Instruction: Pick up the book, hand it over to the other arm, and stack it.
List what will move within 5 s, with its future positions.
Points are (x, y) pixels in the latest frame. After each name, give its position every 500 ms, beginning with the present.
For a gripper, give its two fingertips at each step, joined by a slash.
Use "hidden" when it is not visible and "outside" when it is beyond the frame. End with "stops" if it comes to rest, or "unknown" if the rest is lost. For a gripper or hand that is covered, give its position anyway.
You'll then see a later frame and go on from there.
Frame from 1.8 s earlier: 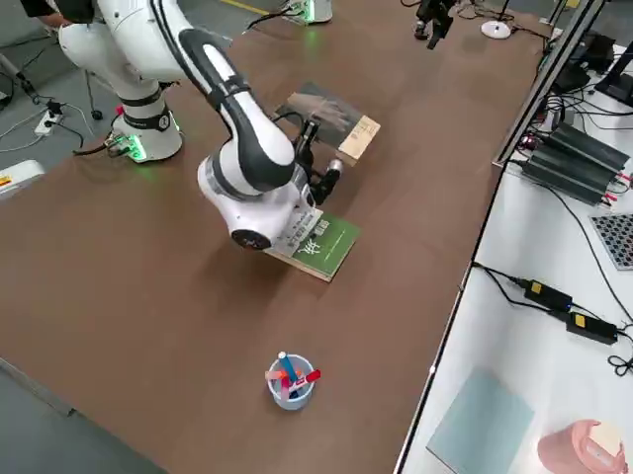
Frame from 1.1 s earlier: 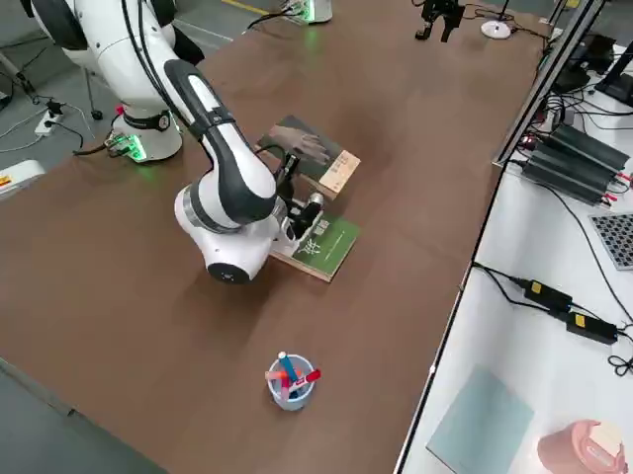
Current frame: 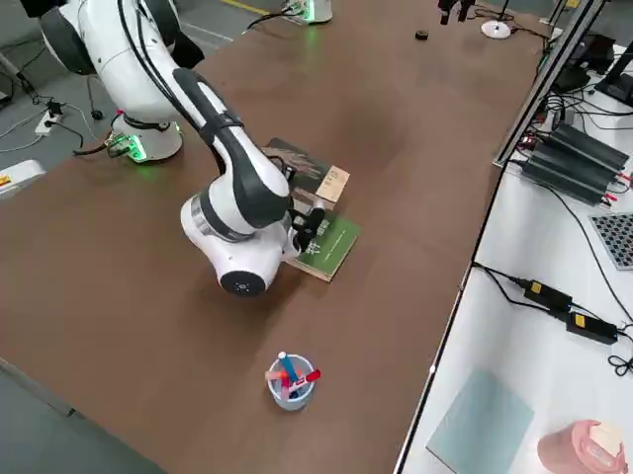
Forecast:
book with hand on dark cover: (296, 171) (295, 175) (293, 185) (289, 201) (291, 210) (293, 218) (292, 222) (292, 223) (296, 226) (300, 229) (303, 231)
robot's left gripper: (446, 20)/(462, 17) (450, 12)/(465, 7) (457, 8)/(469, 2) (458, 4)/outside (449, 6)/outside (442, 2)/outside outside outside outside outside outside
robot's right gripper: (288, 172)/(291, 167) (290, 175)/(291, 170) (284, 188)/(286, 183) (282, 207)/(284, 202) (283, 216)/(284, 211) (286, 223)/(287, 218) (284, 226)/(286, 221) (283, 226)/(285, 222) (286, 229)/(288, 224) (293, 232)/(295, 228) (298, 231)/(300, 227)

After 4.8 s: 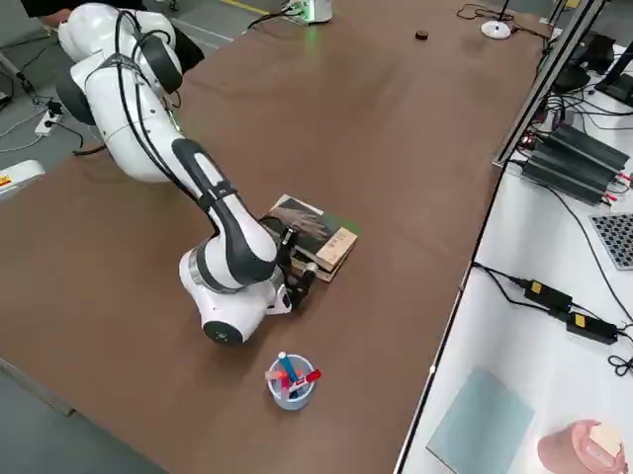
robot's right gripper: (296, 232)/(298, 228) (301, 232)/(303, 227) (301, 232)/(303, 228) (298, 234)/(300, 229) (297, 235)/(300, 231) (298, 237)/(301, 233) (299, 240)/(301, 235) (299, 240)/(301, 236) (300, 240)/(302, 235) (300, 240)/(303, 234) (298, 245)/(305, 230)

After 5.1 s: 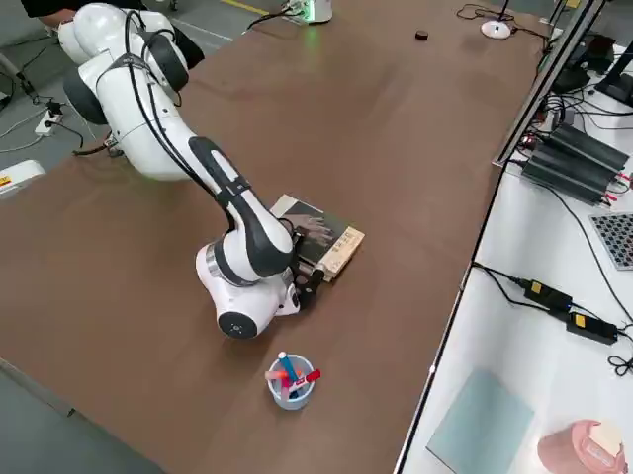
robot's right gripper: (298, 245)/(305, 230) (297, 245)/(305, 231) (292, 250)/(300, 234) (283, 260)/(295, 237) (272, 260)/(288, 233) (274, 246)/(293, 217) (299, 239)/(318, 206) (315, 233)/(333, 199) (331, 218)/(350, 184) (339, 199)/(359, 168) (348, 159)/(369, 135)

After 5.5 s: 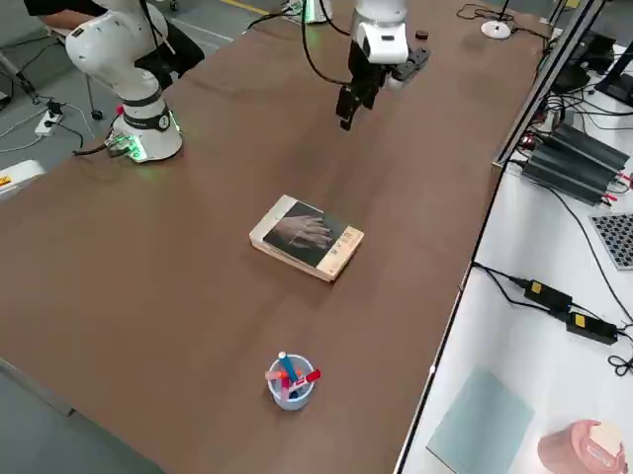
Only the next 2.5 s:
robot's right gripper: (346, 125)/(367, 106) (340, 97)/(362, 80) (332, 79)/(357, 62) (329, 83)/(353, 63) (327, 87)/(347, 66) (326, 87)/(343, 65)

